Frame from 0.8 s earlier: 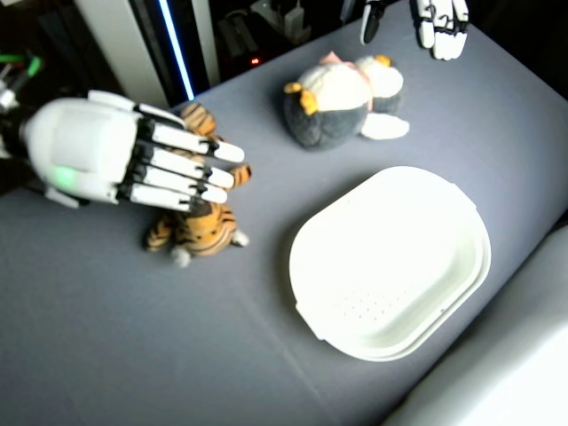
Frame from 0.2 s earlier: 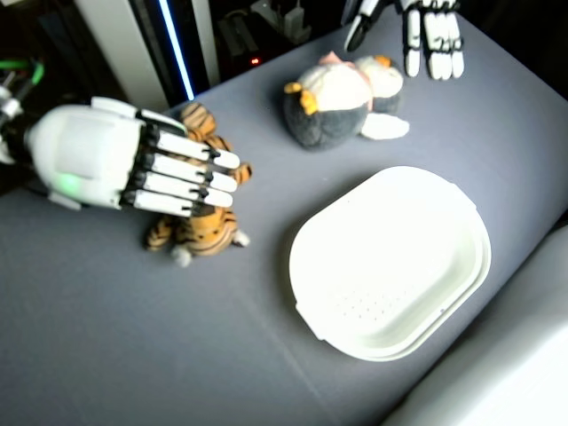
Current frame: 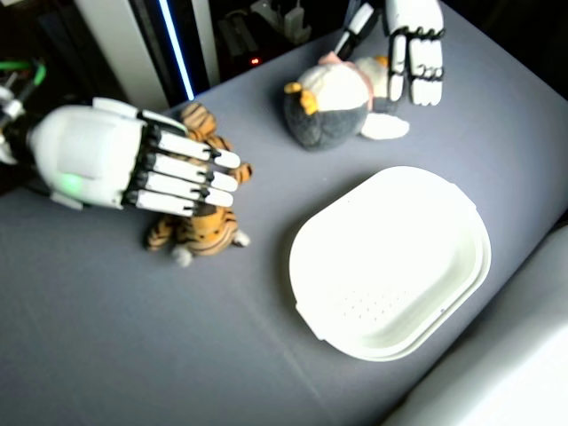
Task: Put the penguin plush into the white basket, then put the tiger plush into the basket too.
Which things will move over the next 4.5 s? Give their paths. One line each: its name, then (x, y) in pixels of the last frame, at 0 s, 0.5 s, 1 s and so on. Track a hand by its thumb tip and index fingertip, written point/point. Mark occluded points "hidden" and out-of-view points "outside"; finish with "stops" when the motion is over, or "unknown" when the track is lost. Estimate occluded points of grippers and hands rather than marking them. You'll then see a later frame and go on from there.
grey and white penguin plush: (343, 101) (351, 93) (414, 124) (450, 169) (445, 201) stops
orange striped tiger plush: (201, 191) (201, 191) (201, 191) (201, 191) (201, 191) (198, 193) (197, 195) (227, 201) (354, 265) (362, 265)
left robot hand: (186, 131)/(238, 162) (186, 131)/(238, 162) (185, 134)/(237, 165) (185, 135)/(237, 166) (173, 124)/(233, 133) (166, 138)/(220, 145) (168, 154)/(211, 166) (202, 159)/(238, 155) (332, 211)/(374, 217) (315, 184)/(406, 177)
right robot hand: (336, 59)/(394, 99) (367, 56)/(389, 94) (424, 74)/(462, 108) (435, 105)/(510, 133) (408, 96)/(487, 102) (386, 67)/(450, 59) (376, 54)/(435, 41) (377, 54)/(434, 43) (378, 56)/(438, 47) (372, 56)/(430, 49)

